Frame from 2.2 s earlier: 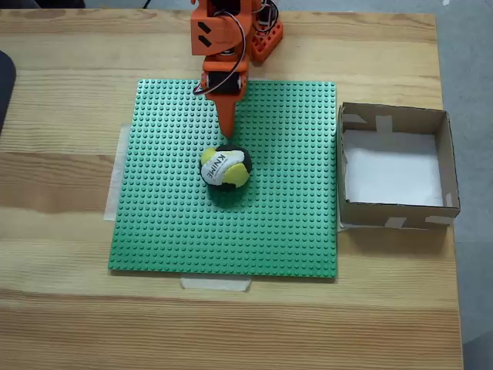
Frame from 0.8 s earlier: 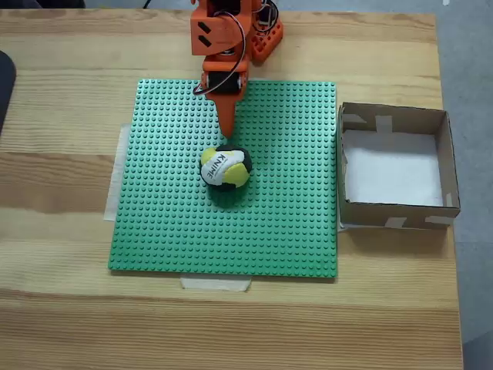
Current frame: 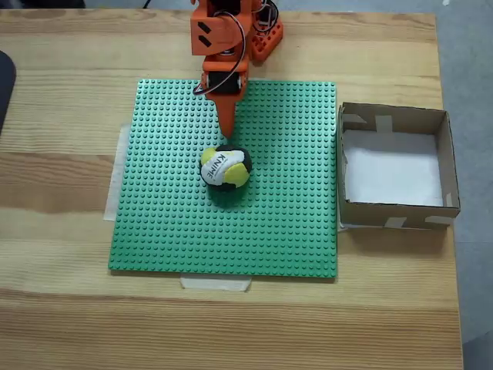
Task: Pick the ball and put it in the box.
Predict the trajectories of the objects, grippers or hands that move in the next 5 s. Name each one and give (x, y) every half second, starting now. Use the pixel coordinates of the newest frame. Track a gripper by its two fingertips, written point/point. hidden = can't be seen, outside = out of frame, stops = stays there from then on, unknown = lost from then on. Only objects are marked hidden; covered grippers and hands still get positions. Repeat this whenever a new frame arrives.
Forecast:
orange gripper: (227, 137)/(228, 133) (227, 137)/(228, 133) (227, 137)/(228, 133) (227, 137)/(227, 133) (226, 137)/(226, 133) (225, 136)/(226, 131) (223, 131)/(224, 123) (214, 142)/(217, 120) (209, 171)/(215, 135) (215, 184)/(219, 142) (220, 196)/(223, 150)

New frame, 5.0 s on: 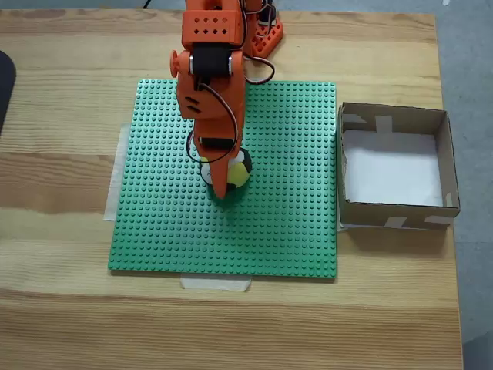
yellow, black and white ball: (226, 167) (225, 166) (225, 163) (225, 163) (223, 160) (222, 155) (248, 148) (321, 129) (394, 102) (417, 92) (419, 94)
orange gripper: (220, 197)/(223, 150) (221, 189)/(224, 151) (222, 175)/(224, 153) (222, 174)/(224, 152) (220, 170)/(222, 149) (220, 165)/(222, 144) (248, 158)/(246, 137) (325, 139)/(314, 119) (401, 111)/(383, 95) (425, 101)/(405, 86) (427, 103)/(407, 88)

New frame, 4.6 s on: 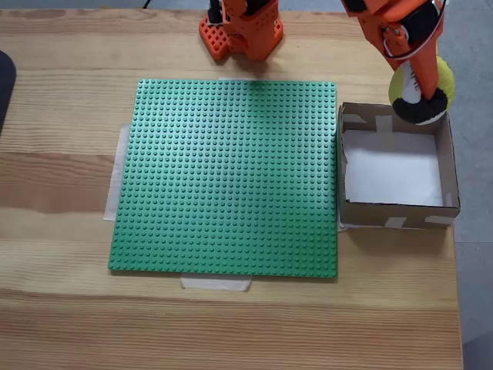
yellow, black and white ball: (421, 90) (418, 95) (416, 109) (410, 120) (406, 140) (414, 186) stops
orange gripper: (430, 99)/(409, 84) (427, 104)/(406, 89) (424, 118)/(404, 103) (416, 129)/(400, 115) (416, 140)/(399, 125) (437, 151)/(401, 131) (435, 132)/(398, 114) (375, 119)/(344, 106) (319, 123)/(300, 106) (262, 126)/(256, 106) (218, 130)/(221, 110)

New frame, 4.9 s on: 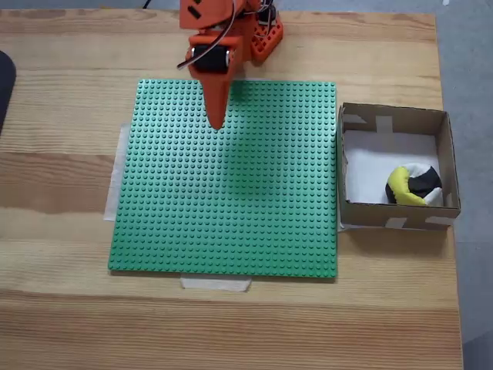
orange gripper: (217, 129)/(220, 106) (220, 137)/(222, 123) (223, 143)/(224, 136) stops

